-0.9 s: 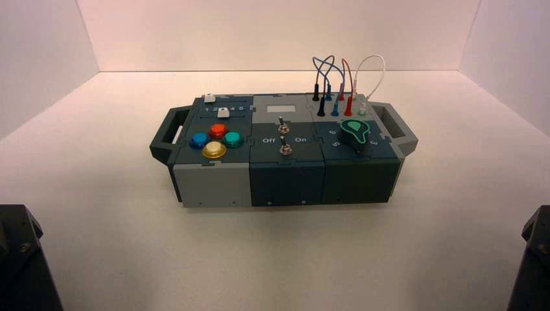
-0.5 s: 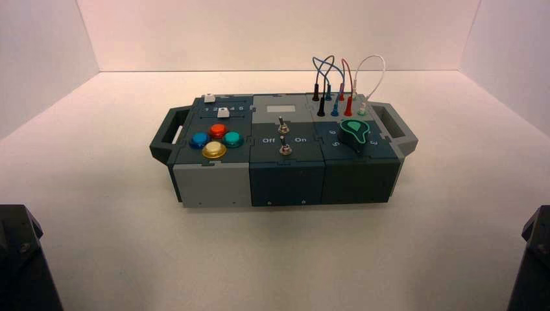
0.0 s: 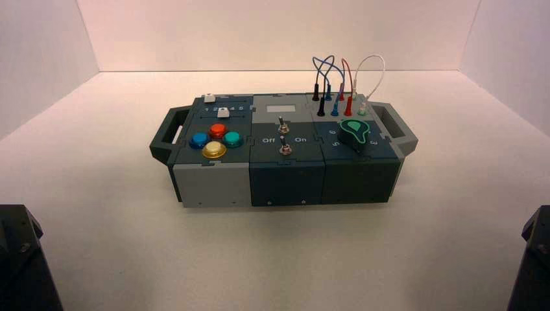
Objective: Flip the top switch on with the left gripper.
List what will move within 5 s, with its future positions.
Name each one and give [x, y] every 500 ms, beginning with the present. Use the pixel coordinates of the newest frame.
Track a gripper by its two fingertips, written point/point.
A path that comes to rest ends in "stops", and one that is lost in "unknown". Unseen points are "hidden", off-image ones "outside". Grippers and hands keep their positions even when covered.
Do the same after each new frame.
left gripper: outside outside [148, 3]/[152, 3] [185, 41]/[191, 38] [192, 46]/[198, 43] [194, 55]/[200, 53] [199, 70]/[205, 68] [210, 92]/[215, 90] [226, 104]/[231, 103] [250, 107]/[255, 106] [258, 115]/[262, 114]
right gripper: outside outside [451, 44]/[456, 47] [424, 83]/[428, 87] [394, 104]/[398, 107] [388, 117]/[392, 119] [383, 124]/[387, 126] stops

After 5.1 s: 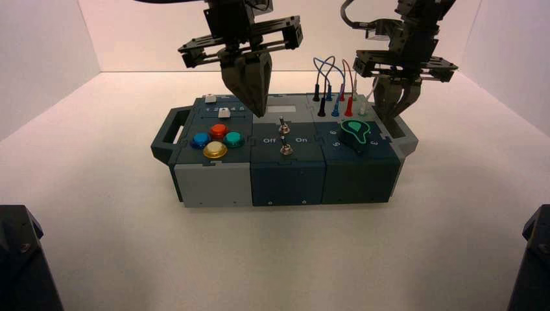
left gripper: [259, 117]/[263, 116] [264, 123]/[268, 122] [266, 125]/[270, 124] [269, 125]/[273, 125] [271, 126]/[275, 126] [273, 128]/[277, 127] [275, 129]/[279, 128] [278, 128]/[282, 127] [289, 131]/[294, 130] [294, 129]/[298, 128] [283, 119]/[287, 118]

